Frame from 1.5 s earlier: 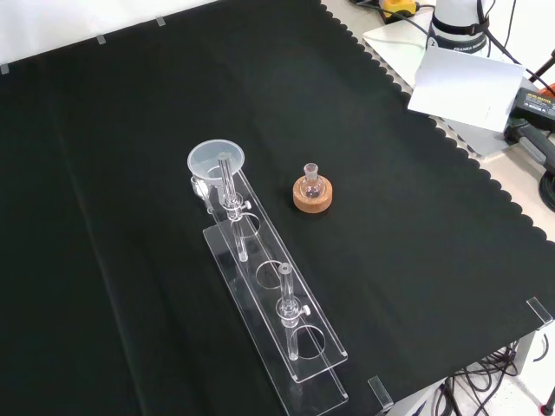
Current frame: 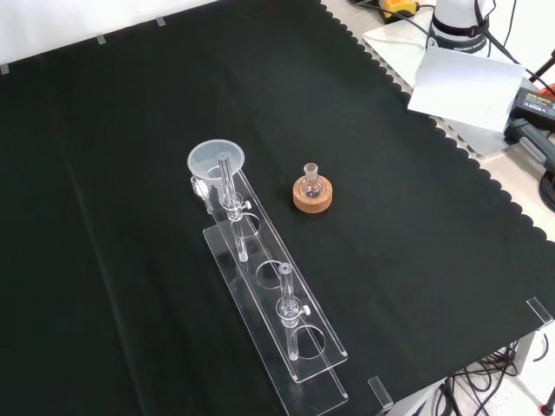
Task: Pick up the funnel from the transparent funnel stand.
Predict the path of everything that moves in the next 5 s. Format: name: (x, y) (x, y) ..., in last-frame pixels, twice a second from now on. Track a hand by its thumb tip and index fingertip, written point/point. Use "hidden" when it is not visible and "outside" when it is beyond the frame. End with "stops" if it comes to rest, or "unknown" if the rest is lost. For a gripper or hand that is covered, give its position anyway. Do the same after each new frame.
white five-fingered robot hand: outside (250, 23)/(186, 15) (251, 53)/(177, 43) (260, 79)/(180, 72) (267, 117)/(182, 116) (270, 143)/(185, 145) (271, 157)/(186, 162) (268, 164)/(184, 171) (262, 171)/(179, 178) (254, 174)/(174, 180) (251, 174)/(177, 181)

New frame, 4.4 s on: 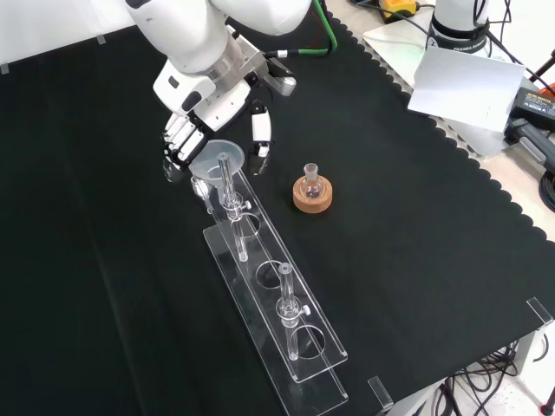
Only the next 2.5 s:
translucent plastic funnel: (217, 169) (217, 169) (218, 165) (219, 142) (223, 111) (241, 88)
white five-fingered robot hand: (255, 174)/(173, 180) (252, 174)/(177, 181) (251, 172)/(180, 177) (250, 150)/(179, 149) (253, 119)/(180, 111) (271, 96)/(198, 83)

